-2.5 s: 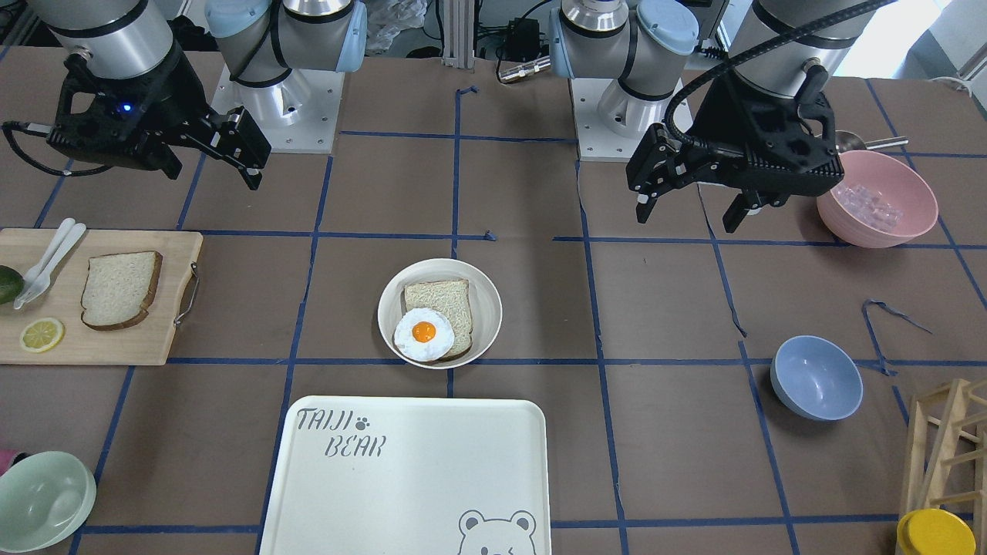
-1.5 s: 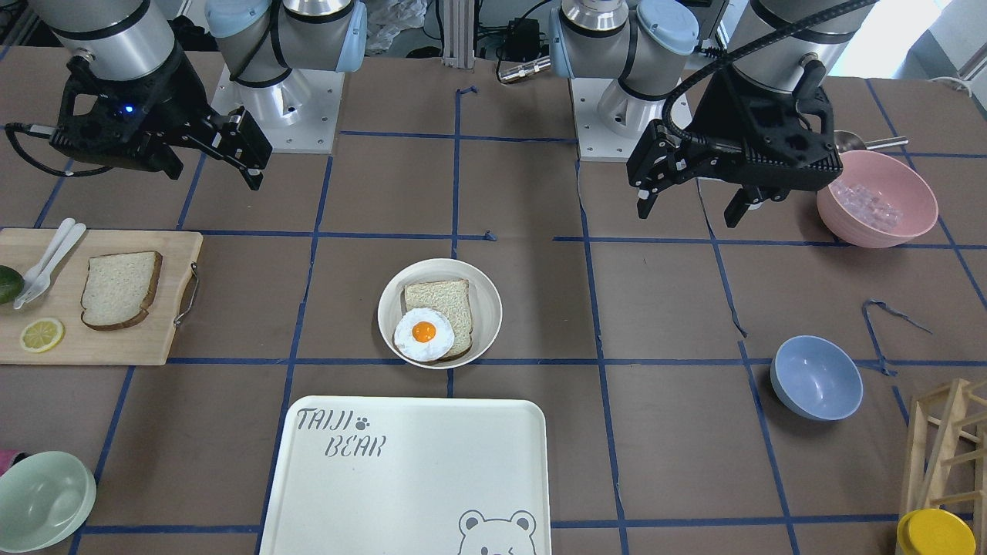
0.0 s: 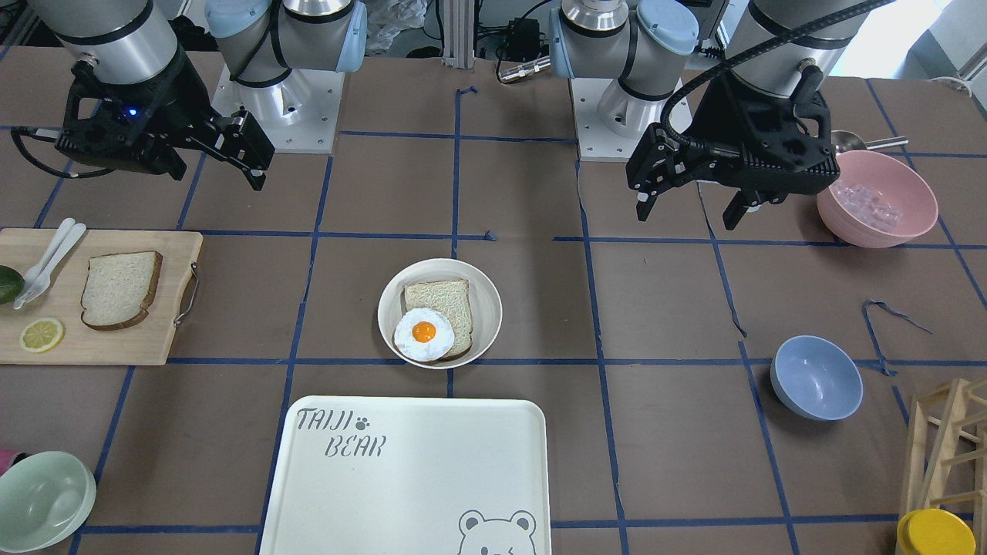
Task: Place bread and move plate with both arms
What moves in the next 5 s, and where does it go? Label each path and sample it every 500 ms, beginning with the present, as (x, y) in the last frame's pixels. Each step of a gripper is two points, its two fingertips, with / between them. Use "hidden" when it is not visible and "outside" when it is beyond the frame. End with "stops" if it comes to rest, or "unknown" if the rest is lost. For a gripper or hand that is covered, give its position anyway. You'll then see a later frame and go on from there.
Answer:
robot's right gripper: (259, 185)/(186, 176) (256, 187)/(184, 177) (251, 193)/(178, 182) (205, 212)/(136, 196) (159, 246)/(101, 226) (143, 292)/(100, 274) (141, 315)/(101, 298) (144, 324)/(112, 310) (150, 322)/(122, 310) (141, 318)/(129, 312) (130, 312)/(128, 311)

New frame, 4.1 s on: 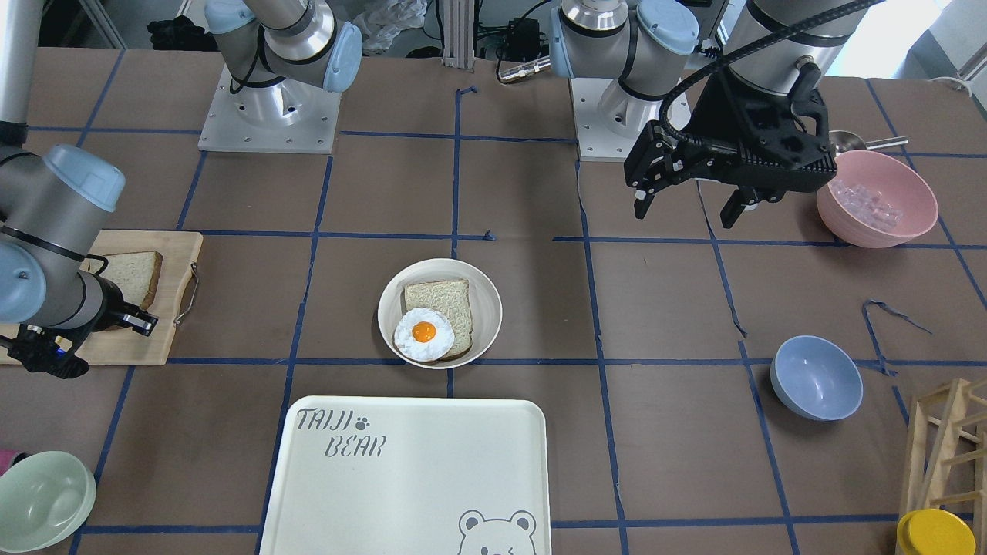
plain bread slice: (120, 288) (115, 286) (113, 284) (119, 281) (182, 275) (248, 270) (318, 272) (373, 282) (396, 294) (419, 306) (428, 313)
robot's right gripper: (149, 322)/(123, 310) (136, 316)/(130, 313) (129, 310)/(127, 309) (128, 299)/(126, 298) (118, 285)/(116, 284) (238, 281)/(236, 280) (334, 282)/(333, 281) (398, 295)/(397, 294) (428, 305)/(427, 304) (437, 316)/(435, 313) (454, 332)/(419, 302)

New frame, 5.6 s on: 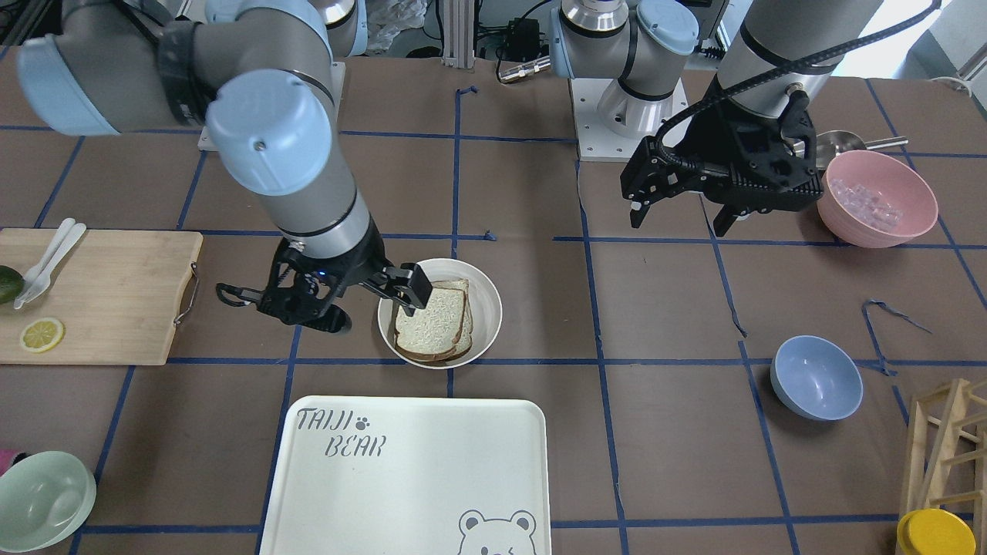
plain bread slice: (430, 321) (430, 321) (430, 321) (430, 321) (429, 319) (425, 314) (425, 318) (430, 332) (425, 386) (410, 446) (395, 474)
round white plate: (440, 311) (440, 311) (440, 311) (440, 311) (438, 310) (436, 308) (438, 314) (444, 327) (441, 380) (427, 437) (411, 464)
bread slice with egg topping: (438, 318) (438, 318) (438, 318) (438, 318) (437, 317) (433, 315) (435, 321) (441, 335) (438, 388) (424, 446) (409, 472)
robot's left gripper: (711, 229)/(636, 222) (624, 273)/(559, 269) (559, 301)/(504, 299) (536, 303)/(486, 303) (523, 301)/(484, 301) (505, 301)/(485, 301) (494, 305)/(492, 305) (509, 315)/(507, 315) (507, 356)/(504, 356) (500, 436)/(498, 436) (478, 443)/(476, 443)
robot's right gripper: (407, 305)/(343, 289) (322, 266)/(248, 263) (299, 242)/(224, 238) (275, 230)/(197, 228) (250, 214)/(168, 214) (247, 207)/(166, 207) (247, 206)/(165, 206) (241, 206)/(159, 205) stops

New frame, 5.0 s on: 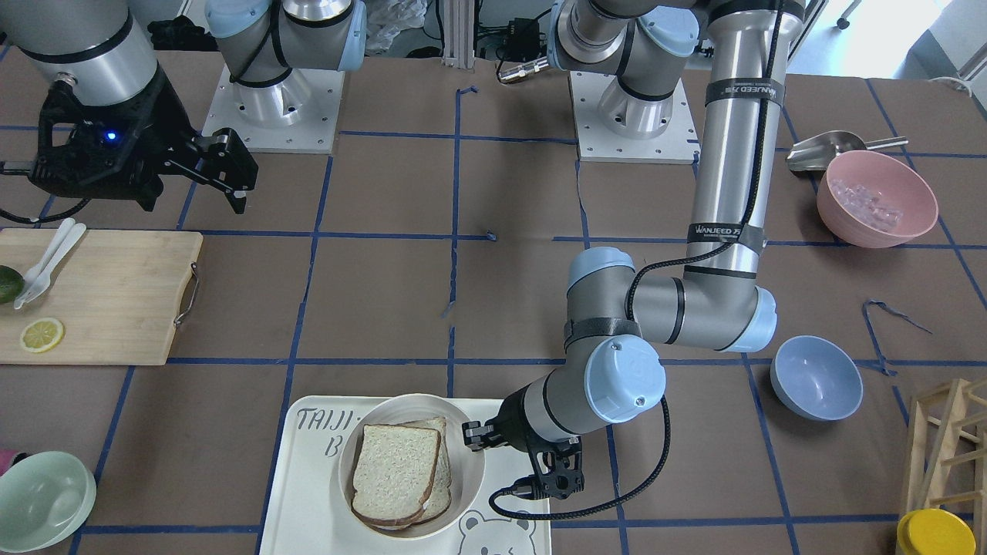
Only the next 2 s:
robot's left gripper: (480, 444)/(477, 444) (476, 442)/(470, 443) (534, 432)/(486, 436) (636, 327)/(566, 322) (757, 229)/(682, 221)

